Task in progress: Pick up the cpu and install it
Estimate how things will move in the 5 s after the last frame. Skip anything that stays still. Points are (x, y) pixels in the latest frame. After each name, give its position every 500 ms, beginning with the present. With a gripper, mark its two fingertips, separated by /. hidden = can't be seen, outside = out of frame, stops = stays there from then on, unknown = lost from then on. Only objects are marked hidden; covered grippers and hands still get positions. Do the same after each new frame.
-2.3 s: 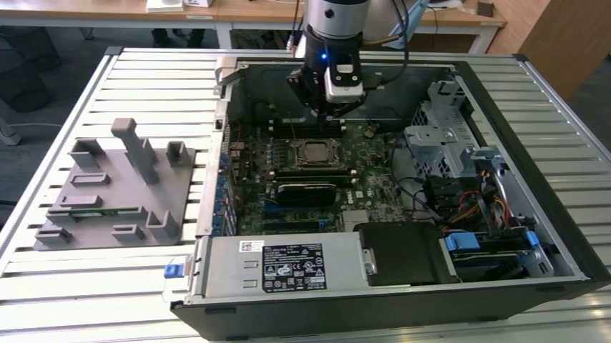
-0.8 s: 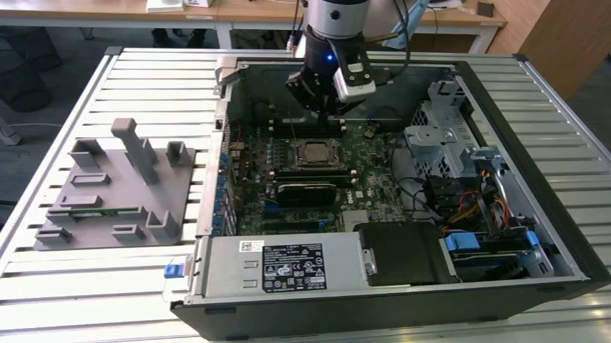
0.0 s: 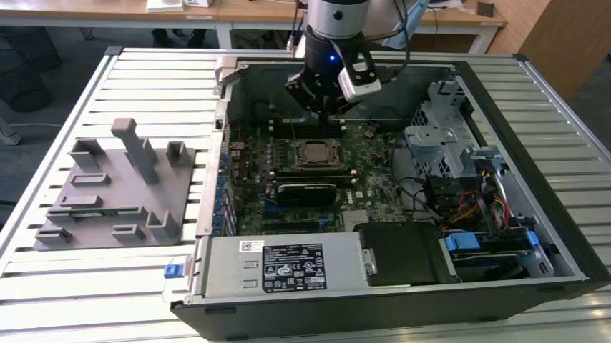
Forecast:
gripper: (321, 138)/(321, 138) (322, 138)/(321, 138) (322, 138)/(321, 138) (322, 138)/(321, 138) (322, 138)/(321, 138) (318, 138)/(318, 138) (315, 139)/(315, 139) (311, 139)/(311, 139) (306, 139)/(306, 139) (302, 140)/(302, 140) (297, 140)/(297, 140)

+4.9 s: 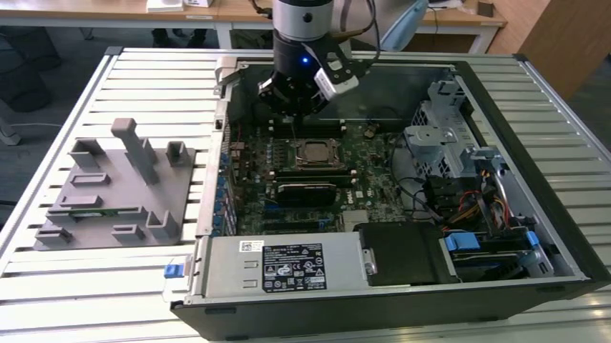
metal CPU socket lever: (293, 130) (293, 130) (293, 130) (293, 130) (293, 130) (293, 130) (293, 129) (295, 129) (301, 129) (309, 131) (309, 131)
gripper: (298, 140)/(298, 140) (292, 139)/(292, 139) (289, 137)/(288, 137) (285, 134)/(285, 134) (282, 132)/(282, 132) (282, 130)/(281, 130) (283, 130)/(283, 130) (286, 129)/(286, 129) (293, 129)/(293, 129) (300, 129)/(300, 129) (301, 128)/(300, 128)

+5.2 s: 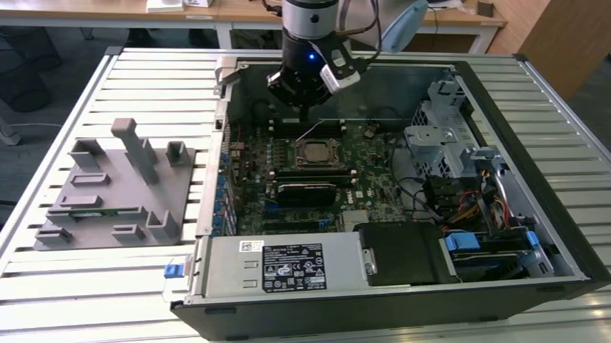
gripper: (302, 128)/(301, 128) (303, 130)/(303, 130) (304, 132)/(304, 132) (309, 132)/(309, 132) (311, 133)/(311, 133) (312, 134)/(312, 134) (314, 135)/(314, 135) (316, 136)/(315, 136) (317, 137)/(317, 137) stops

